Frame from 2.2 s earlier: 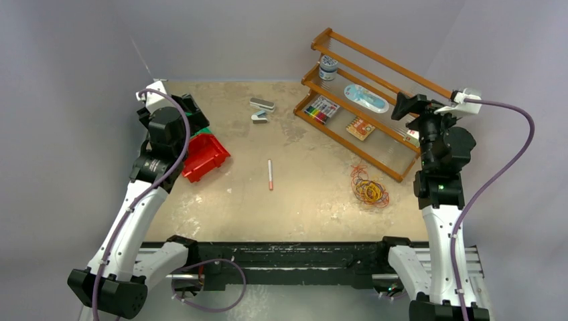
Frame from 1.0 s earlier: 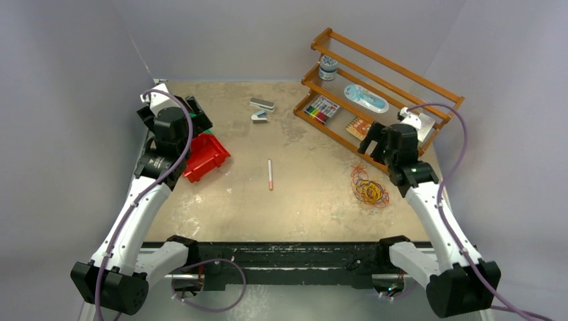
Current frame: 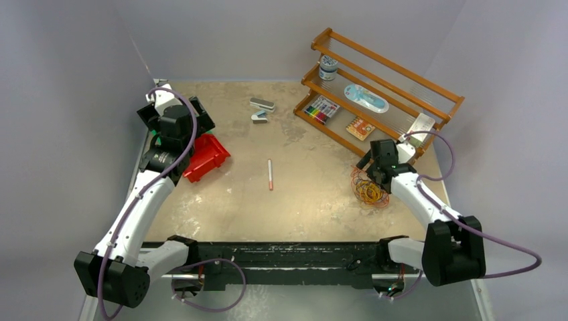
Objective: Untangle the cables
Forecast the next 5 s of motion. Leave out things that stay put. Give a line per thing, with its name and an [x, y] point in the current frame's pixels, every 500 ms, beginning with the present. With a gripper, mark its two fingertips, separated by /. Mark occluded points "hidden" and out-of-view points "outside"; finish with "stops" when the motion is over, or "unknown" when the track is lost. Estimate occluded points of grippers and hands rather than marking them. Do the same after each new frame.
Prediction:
orange cable: [360, 176] [351, 178] [333, 175] [320, 175] [320, 175] [317, 175] [308, 176] [292, 180] [280, 185] stops
yellow cable: [369, 192] [361, 192] [356, 191] [353, 190] [352, 190] [343, 187] [330, 181] [313, 175] [303, 174] stops
dark purple cable: [369, 192] [362, 192] [355, 192] [351, 191] [351, 191] [342, 188] [328, 181] [313, 177] [304, 176] stops
orange cable: [374, 194] [367, 194] [360, 193] [354, 192] [352, 191] [343, 186] [328, 177] [311, 169] [301, 167] stops
robot's left gripper: [179, 127]/[205, 114] [180, 130]/[205, 117] [178, 132]/[203, 119] [179, 133]/[203, 121] [182, 134]/[206, 122] [182, 135]/[205, 122] [181, 136]/[205, 124] [197, 138]/[221, 130] [219, 147]/[242, 142] [171, 139]/[188, 122] [152, 146]/[166, 131]
robot's right gripper: [365, 167]/[384, 182] [357, 172]/[367, 178] [335, 171]/[335, 171] [334, 155]/[355, 161] [351, 178]/[373, 191] [344, 182]/[362, 191] [330, 171]/[339, 174] [295, 162]/[306, 160] [310, 144]/[331, 143] [312, 151]/[332, 149] [310, 149]/[330, 147]

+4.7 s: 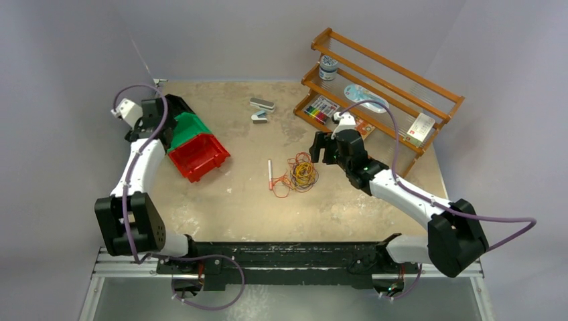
red, green and black bin set: [183, 137] [183, 137] [183, 137] [188, 132] [202, 130] [222, 135] stops
robot's left gripper: [153, 145]/[166, 126] [158, 149]/[169, 139] [158, 145]/[163, 142] [162, 141]/[164, 139] [176, 132]/[179, 132] [199, 129]/[203, 130] [183, 123]/[194, 119] [201, 143]/[207, 130] [206, 151]/[212, 138] [209, 146]/[213, 138] [206, 142]/[211, 135]

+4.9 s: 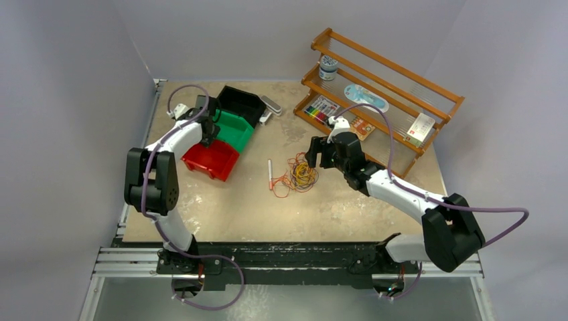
red, green and black bin set: [225, 133] [219, 132] [228, 135] [238, 137] stops
small light blue stapler: [265, 117] [268, 122] [284, 135] [296, 140] stops
robot's left gripper: [208, 142]/[212, 136] [197, 138]/[203, 134] [206, 135]/[212, 134] [217, 134]/[224, 133] [210, 126]/[223, 124] [213, 122]/[228, 119] [255, 142]/[267, 142] [271, 172]/[282, 175] [271, 179]/[280, 181] [275, 177]/[280, 179] [276, 171]/[277, 171]
robot's right gripper: [306, 155]/[325, 152] [306, 155]/[325, 152] [306, 156]/[325, 153] [308, 153]/[327, 150] [316, 151]/[338, 148] [317, 153]/[338, 150] [307, 160]/[322, 155] [304, 162]/[319, 156] stops

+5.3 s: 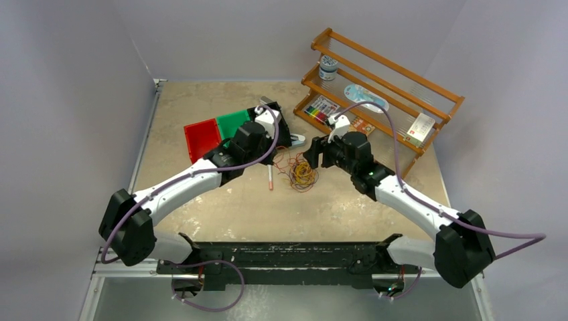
orange cable: [283, 160] [284, 145] [283, 136] [283, 134] [284, 134] [285, 135] [285, 135] [272, 127] [255, 122] [247, 122] [246, 121]
robot's left gripper: [276, 151]/[277, 152] [279, 136]/[280, 137] [281, 127]/[282, 128] [279, 126]/[280, 126] [285, 126]/[286, 126] [289, 132]/[290, 133] [289, 133]/[290, 134] [270, 122]/[271, 122] [237, 115]/[238, 115] [230, 120]/[231, 120] [235, 114]/[236, 114]
robot's right gripper: [304, 153]/[320, 147] [304, 152]/[320, 143] [290, 162]/[301, 151] [292, 153]/[305, 138] [304, 154]/[318, 136] [299, 152]/[306, 139] [299, 148]/[300, 146] [313, 134]/[313, 134] [340, 120]/[340, 120] [319, 130]/[323, 127] [315, 134]/[320, 130]

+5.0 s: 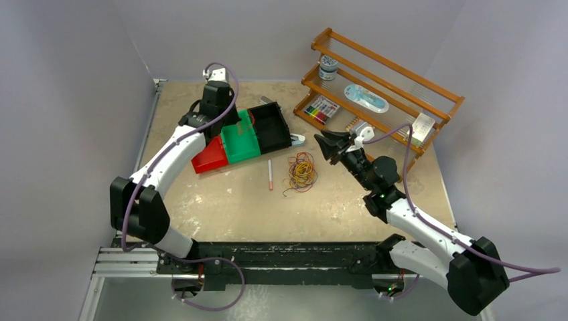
orange cable: [243, 121] [263, 119] [270, 123] [271, 130] hidden hidden hidden hidden hidden hidden hidden
robot's left gripper: [235, 114]/[236, 114] [259, 104]/[260, 104] [260, 115]/[263, 115] [260, 117]/[266, 117] [287, 149]/[295, 152] [293, 151]/[300, 153] [296, 149]/[303, 151] [298, 154]/[304, 156] [299, 155]/[300, 156] [300, 155]/[301, 155] [288, 167]/[290, 168]
robot's right gripper: [315, 134]/[320, 130] [313, 138]/[318, 134] [313, 139]/[318, 135] [313, 145]/[321, 141] [323, 156]/[331, 155] [321, 158]/[329, 158] [320, 158]/[327, 158] [319, 160]/[327, 159] [318, 157]/[326, 156] [314, 156]/[322, 154] [310, 159]/[319, 156]

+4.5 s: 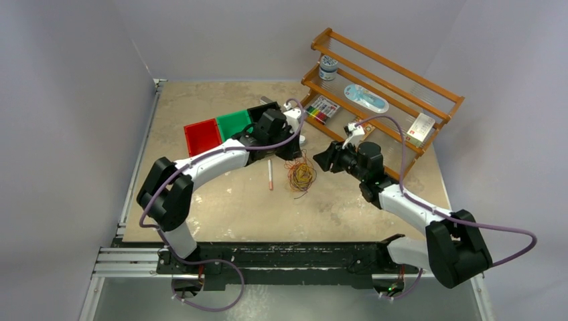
orange cable: [298, 169] [295, 171] [291, 173] [289, 175] [289, 175] [288, 176] [288, 177] [289, 177] [290, 176] [293, 172] [294, 168]
robot's left gripper: [300, 154]/[301, 155] [288, 167]/[290, 168] [281, 163]/[290, 166] [280, 161]/[285, 162] [282, 164]/[284, 164] [284, 165]/[285, 165] [285, 162]/[286, 162] [284, 161]/[285, 161] [284, 161]/[285, 162] [269, 147]/[284, 151] [276, 125]/[290, 131]
robot's right gripper: [314, 156]/[322, 154] [310, 159]/[319, 156] [309, 160]/[317, 157] [308, 160]/[316, 157] [307, 160]/[316, 157] [306, 158]/[315, 154] [288, 159]/[297, 153] [289, 160]/[297, 155] [293, 153]/[295, 152] [304, 138]/[304, 138] [309, 117]/[309, 117]

